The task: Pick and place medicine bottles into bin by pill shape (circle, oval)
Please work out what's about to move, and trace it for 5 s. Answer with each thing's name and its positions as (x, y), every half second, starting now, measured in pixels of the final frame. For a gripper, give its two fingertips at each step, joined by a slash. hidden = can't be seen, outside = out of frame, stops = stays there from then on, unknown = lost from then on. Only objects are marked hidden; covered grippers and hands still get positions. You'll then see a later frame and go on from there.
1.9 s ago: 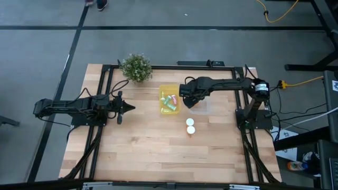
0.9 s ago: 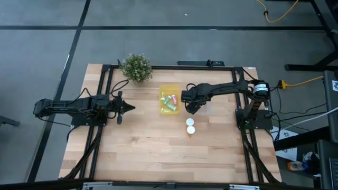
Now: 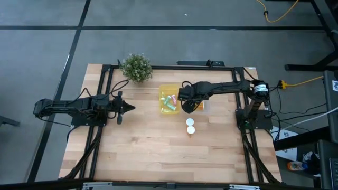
robot's right gripper: (192, 103)/(197, 98) (189, 117)/(194, 111) (189, 127)/(195, 122) (187, 132)/(192, 127) (187, 132)/(192, 127) (189, 130)/(195, 125) (187, 130)/(193, 125) (187, 131)/(192, 126) (186, 130)/(192, 125) (185, 131)/(194, 124) (186, 134)/(195, 128)

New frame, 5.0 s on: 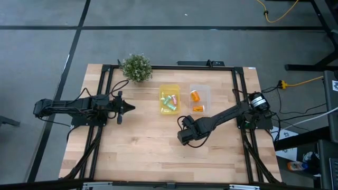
robot's right gripper: (186, 134)/(195, 128) (186, 133)/(195, 128) (187, 135)/(193, 131) (191, 117)/(197, 112) (198, 98)/(205, 95) (200, 95)/(206, 92) (198, 95)/(205, 92) (196, 98)/(204, 93) (183, 113)/(191, 107) (184, 123)/(193, 120) (185, 123)/(194, 120)

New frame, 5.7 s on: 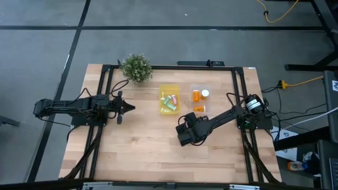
robot's right gripper: (185, 123)/(194, 120) (185, 124)/(191, 121) (191, 108)/(198, 105) (196, 102)/(203, 99) (194, 101)/(201, 98) (194, 101)/(201, 99) (193, 102)/(201, 100) (193, 103)/(202, 99) (194, 105)/(203, 100) (200, 114)/(207, 107) (204, 105)/(213, 97)

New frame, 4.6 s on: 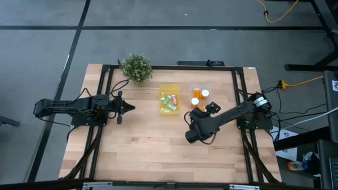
robot's right gripper: (199, 114)/(207, 107) (207, 102)/(217, 95) (207, 101)/(214, 97) (200, 106)/(199, 97) (203, 102)/(202, 93) (206, 106)/(207, 96) (208, 105)/(210, 97) stops

